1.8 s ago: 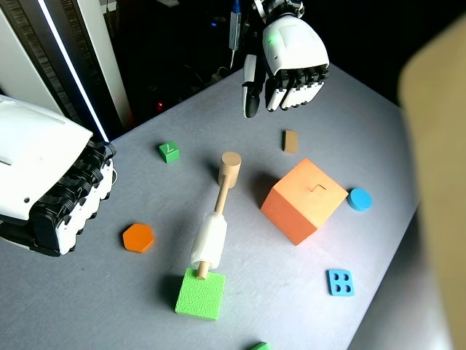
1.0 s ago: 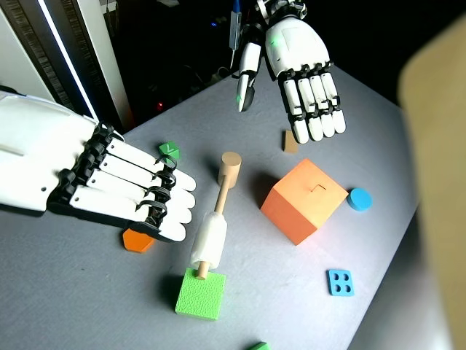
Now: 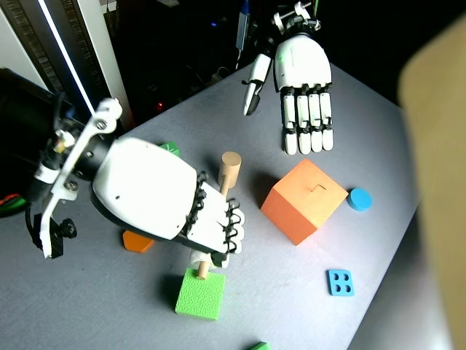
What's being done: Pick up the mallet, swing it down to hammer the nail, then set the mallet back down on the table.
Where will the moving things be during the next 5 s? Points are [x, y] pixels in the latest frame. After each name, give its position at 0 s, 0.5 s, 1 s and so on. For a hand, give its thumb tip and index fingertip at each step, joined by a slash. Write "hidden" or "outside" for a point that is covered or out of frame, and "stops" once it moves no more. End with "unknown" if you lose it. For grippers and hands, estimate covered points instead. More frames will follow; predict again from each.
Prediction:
wooden mallet with white grip: [216, 217] [216, 217] [216, 217] [216, 217] [216, 217] [217, 217] [215, 214] [205, 207] [193, 216] [216, 208] [270, 204]
left robot hand: [193, 193]/[237, 218] [197, 201]/[244, 221] [202, 209]/[250, 224] [204, 218]/[253, 230] [206, 221]/[248, 234] [209, 221]/[237, 231] [208, 216]/[225, 224] [200, 207]/[211, 216] [187, 210]/[196, 224] [211, 200]/[226, 217] [258, 198]/[272, 217]
right robot hand: [247, 114]/[291, 153] [250, 121]/[295, 160] [253, 128]/[300, 166] [256, 135]/[304, 172] [253, 140]/[299, 177] stops

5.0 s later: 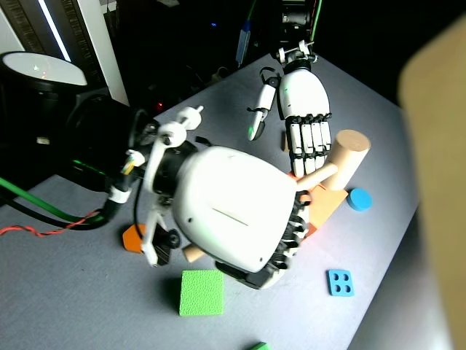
wooden mallet with white grip: [270, 204] [263, 208] [257, 212] [241, 211] [197, 196] [187, 189] [209, 186] [216, 186] [218, 192] [218, 204] [221, 208]
left robot hand: [258, 198]/[272, 217] [252, 202]/[265, 219] [246, 206]/[257, 222] [233, 205]/[244, 221] [196, 190]/[209, 208] [188, 183]/[198, 201] [209, 182]/[219, 197] [216, 184]/[225, 198] [217, 187]/[232, 201] [217, 188]/[250, 204] [208, 189]/[246, 202]
right robot hand: [251, 140]/[299, 176] [251, 140]/[299, 176] [252, 140]/[299, 176] [252, 140]/[299, 176] [252, 140]/[299, 177] [259, 137]/[309, 176] [266, 128]/[317, 168] [255, 118]/[304, 159] [247, 114]/[293, 155] [247, 114]/[293, 155] [247, 114]/[290, 153]

